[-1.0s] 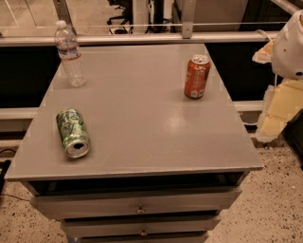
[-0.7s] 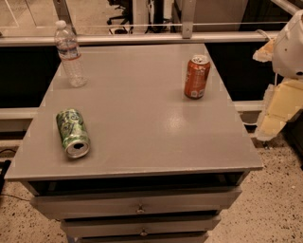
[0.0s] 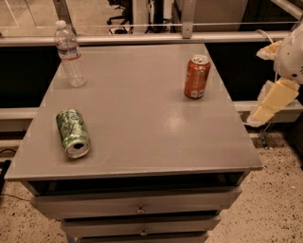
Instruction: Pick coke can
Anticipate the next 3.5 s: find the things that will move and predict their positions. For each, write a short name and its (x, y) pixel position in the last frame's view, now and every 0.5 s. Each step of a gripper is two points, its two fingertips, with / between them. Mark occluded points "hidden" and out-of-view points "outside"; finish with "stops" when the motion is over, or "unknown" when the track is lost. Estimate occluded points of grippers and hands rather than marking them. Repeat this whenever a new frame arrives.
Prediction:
red coke can: (197, 77) (197, 77) (197, 77) (196, 77) (196, 77) (193, 77) (193, 72) (196, 65)
robot gripper: (251, 123)/(258, 54) (239, 111)/(256, 54) (222, 101)/(241, 55) (206, 99)/(224, 58) (191, 97)/(207, 62) (179, 91)/(190, 67) (181, 80)/(187, 63) (184, 74)/(190, 57)

